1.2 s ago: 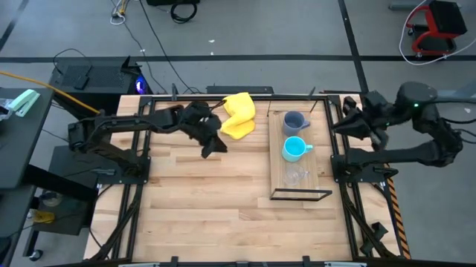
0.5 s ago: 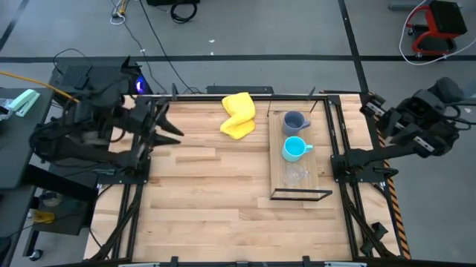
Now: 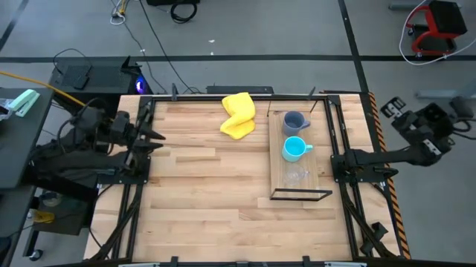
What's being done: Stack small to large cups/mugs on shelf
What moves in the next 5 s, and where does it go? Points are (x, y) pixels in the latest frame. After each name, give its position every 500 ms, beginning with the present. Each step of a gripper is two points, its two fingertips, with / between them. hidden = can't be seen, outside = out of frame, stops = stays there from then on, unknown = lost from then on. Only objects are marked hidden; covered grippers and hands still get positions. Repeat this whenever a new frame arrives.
robot's left gripper: (168, 139)/(166, 145) (155, 143)/(153, 149) (168, 146)/(167, 152) (179, 141)/(179, 146) (180, 134)/(181, 138) (179, 134)/(181, 138) (179, 136)/(181, 140) stops
robot's right gripper: (404, 134)/(400, 130) (371, 145)/(367, 142) (345, 151)/(342, 148) (320, 149)/(318, 146) (302, 142)/(301, 140) (299, 145)/(299, 142) (297, 149)/(297, 146) stops

